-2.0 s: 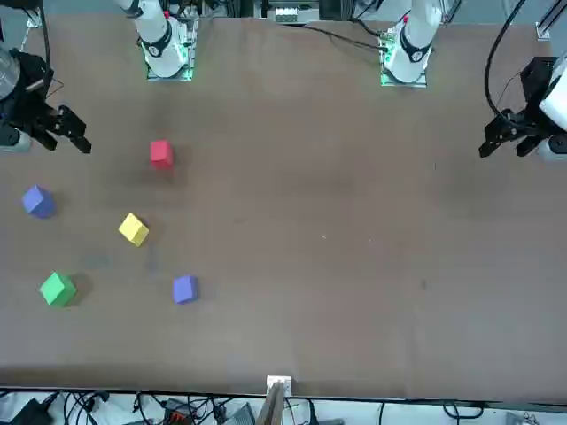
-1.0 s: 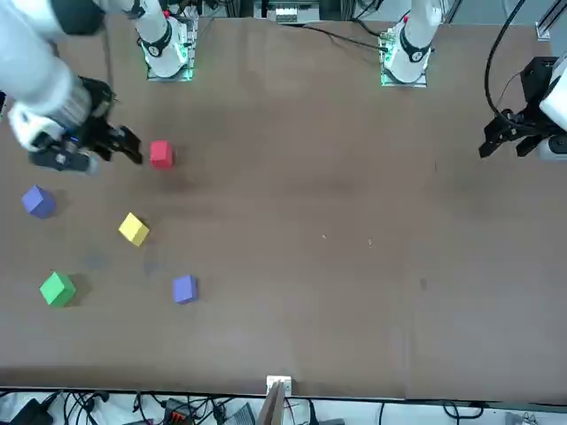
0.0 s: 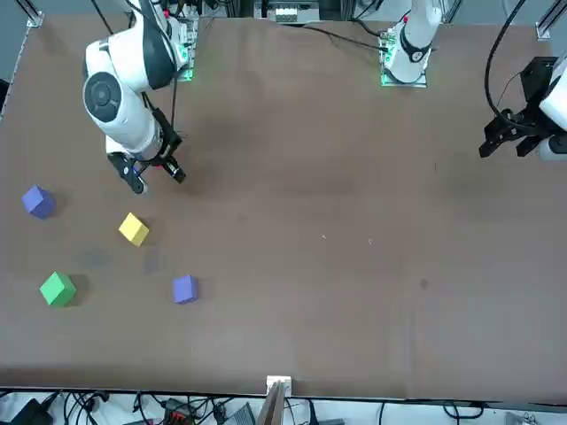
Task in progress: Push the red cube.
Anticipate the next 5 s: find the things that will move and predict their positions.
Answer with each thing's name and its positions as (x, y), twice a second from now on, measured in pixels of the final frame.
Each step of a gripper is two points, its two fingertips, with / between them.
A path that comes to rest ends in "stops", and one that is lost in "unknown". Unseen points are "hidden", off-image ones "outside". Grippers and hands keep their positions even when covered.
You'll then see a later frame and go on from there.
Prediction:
red cube: (161, 155) (161, 155) (161, 155) (161, 155) (161, 155) (161, 155) (161, 155) (161, 155) (156, 155) (148, 155) (137, 154)
left gripper: (182, 181)/(169, 169) (181, 176)/(173, 165) (181, 170)/(177, 159) (180, 161)/(178, 151) (180, 163)/(178, 153) (179, 165)/(177, 154) (176, 166)/(175, 155) (171, 168)/(170, 156) (162, 168)/(163, 155) (151, 168)/(155, 155) (140, 167)/(145, 154)

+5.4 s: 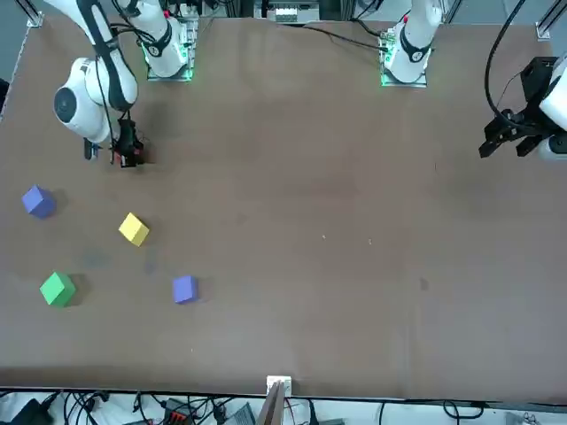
red cube: (129, 153) (121, 151) (111, 147) (101, 144) (93, 143) (83, 141) (72, 140) (63, 140) (57, 139) stops
left gripper: (132, 166)/(137, 153) (122, 164)/(129, 151) (111, 160)/(119, 147) (102, 156)/(110, 143) (93, 155)/(101, 142) (84, 153)/(92, 140) (74, 151)/(82, 138) (65, 153)/(73, 139) (60, 152)/(68, 138) (60, 152)/(67, 137) (65, 157)/(71, 143)

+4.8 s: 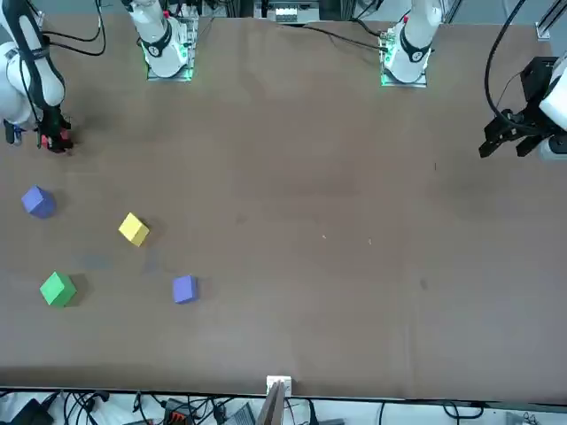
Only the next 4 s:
left gripper: (59, 151)/(66, 137) (71, 162)/(75, 149) (82, 172)/(83, 160) (94, 182)/(88, 172) (105, 192)/(89, 185) (103, 194)/(74, 188) (93, 189)/(58, 189) (92, 166)/(56, 167) (86, 150)/(50, 151)

